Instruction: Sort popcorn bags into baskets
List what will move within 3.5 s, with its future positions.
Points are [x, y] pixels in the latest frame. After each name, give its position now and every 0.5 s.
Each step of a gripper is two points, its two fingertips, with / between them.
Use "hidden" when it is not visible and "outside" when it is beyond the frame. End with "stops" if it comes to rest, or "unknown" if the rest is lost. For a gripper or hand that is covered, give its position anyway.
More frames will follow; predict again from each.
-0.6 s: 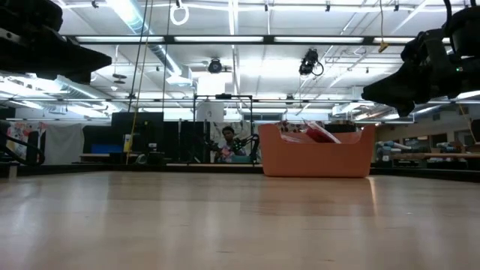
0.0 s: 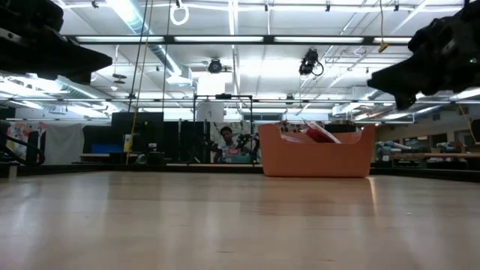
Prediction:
robot's left gripper: [111, 62]/[109, 61] [130, 78]/[130, 78] [133, 84]/[133, 83] stops
robot's right gripper: [371, 76]/[367, 83] [383, 52]/[376, 61] [384, 51]/[377, 60] [392, 46]/[383, 55] stops

